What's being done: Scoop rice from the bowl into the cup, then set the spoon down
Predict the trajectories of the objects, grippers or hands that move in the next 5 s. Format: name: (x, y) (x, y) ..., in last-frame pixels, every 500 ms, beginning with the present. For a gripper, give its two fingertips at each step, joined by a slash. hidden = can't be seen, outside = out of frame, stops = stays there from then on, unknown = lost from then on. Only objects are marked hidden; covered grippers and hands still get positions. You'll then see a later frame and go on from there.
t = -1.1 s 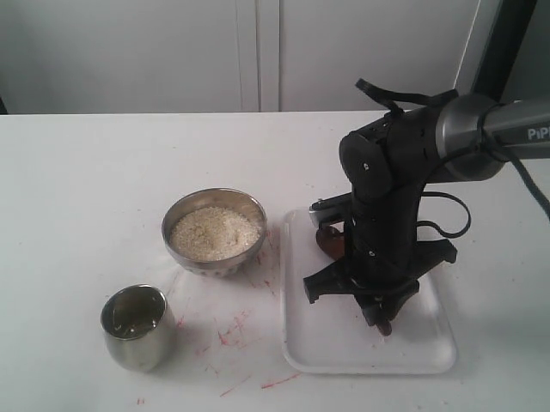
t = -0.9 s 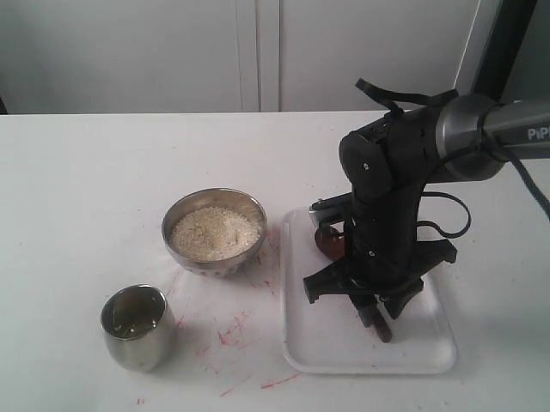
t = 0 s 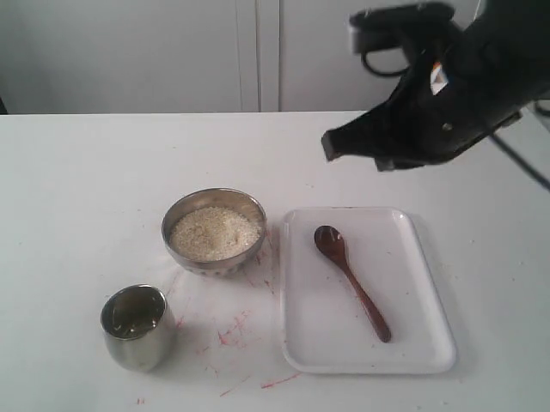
robot's right gripper: (378, 172)/(378, 172) outside outside outside outside outside (525, 311)/(525, 311) (517, 324)/(517, 324) outside outside outside

